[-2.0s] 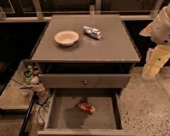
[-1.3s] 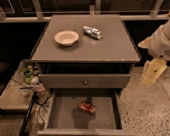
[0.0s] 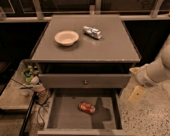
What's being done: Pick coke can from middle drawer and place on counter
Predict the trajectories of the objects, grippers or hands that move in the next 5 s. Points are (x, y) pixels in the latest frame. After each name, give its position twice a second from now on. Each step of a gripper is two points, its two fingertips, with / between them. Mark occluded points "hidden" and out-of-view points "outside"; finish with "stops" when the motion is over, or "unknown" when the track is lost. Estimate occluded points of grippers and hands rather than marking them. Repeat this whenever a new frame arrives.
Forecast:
robot gripper with yellow fingers: (129, 103)/(130, 70) (119, 108)/(121, 75) (111, 113)/(116, 80) (106, 117)/(111, 85) (100, 122)/(105, 91) (99, 120)/(103, 90) (97, 118)/(100, 89) (93, 116)/(94, 88) (90, 116)/(90, 89) (90, 115)/(95, 90) (89, 111)/(97, 90)

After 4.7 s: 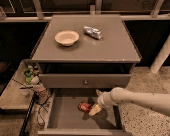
robot gripper with yellow fingers: (90, 114)/(96, 90) (89, 110)/(98, 90) (88, 110)/(98, 90) (86, 113)/(96, 91) (85, 115)/(94, 92) (82, 117)/(91, 94) (80, 118)/(90, 96) (80, 118)/(90, 96) (82, 116)/(92, 95) (83, 111)/(90, 99) (84, 109)/(89, 100)

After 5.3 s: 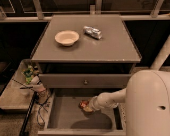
red coke can: (87, 107) (89, 110) (95, 111) (104, 105) (112, 91) (118, 77) (118, 70) (120, 57) (118, 52) (117, 48) (118, 40)
robot gripper with yellow fingers: (84, 109)/(89, 100) (86, 113)/(91, 103) (91, 115)/(96, 104) (100, 108)/(104, 97) (107, 95)/(112, 83) (112, 81)/(118, 69) (113, 74)/(119, 61) (115, 62)/(120, 47) (113, 58)/(118, 42) (112, 54)/(117, 38) (113, 44)/(117, 31)

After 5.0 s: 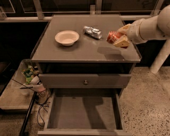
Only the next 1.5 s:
red coke can: (118, 40) (116, 39) (114, 41) (114, 41)
robot gripper with yellow fingers: (113, 44)/(117, 31) (111, 42)/(116, 31) (110, 44)/(114, 34) (110, 44)/(114, 34)

